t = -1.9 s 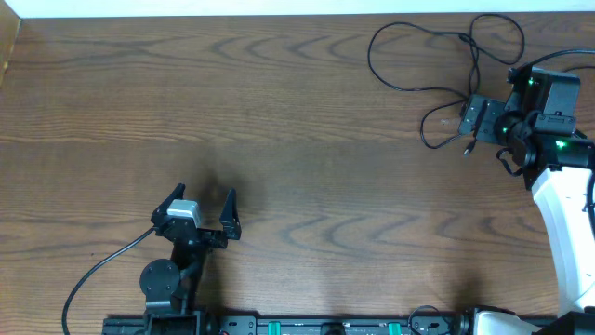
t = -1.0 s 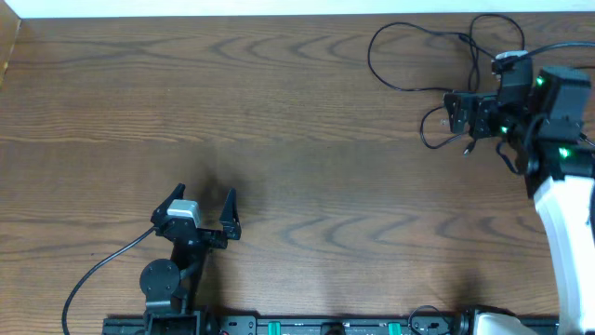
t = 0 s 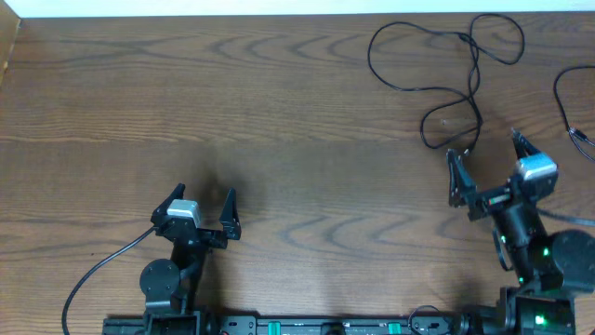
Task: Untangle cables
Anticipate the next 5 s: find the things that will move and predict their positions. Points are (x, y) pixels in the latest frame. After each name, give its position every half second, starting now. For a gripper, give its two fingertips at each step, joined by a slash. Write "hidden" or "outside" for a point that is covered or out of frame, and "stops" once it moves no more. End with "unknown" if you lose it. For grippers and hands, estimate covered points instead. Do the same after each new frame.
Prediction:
robot's right gripper: (449, 155)/(508, 137) (452, 163)/(510, 148) (462, 165)/(523, 152) (453, 173)/(508, 160) (451, 184)/(502, 180) (458, 197)/(507, 201) (452, 208)/(497, 218) (453, 205)/(498, 214) (451, 191)/(500, 194) (444, 187)/(496, 185) (444, 187)/(496, 185)

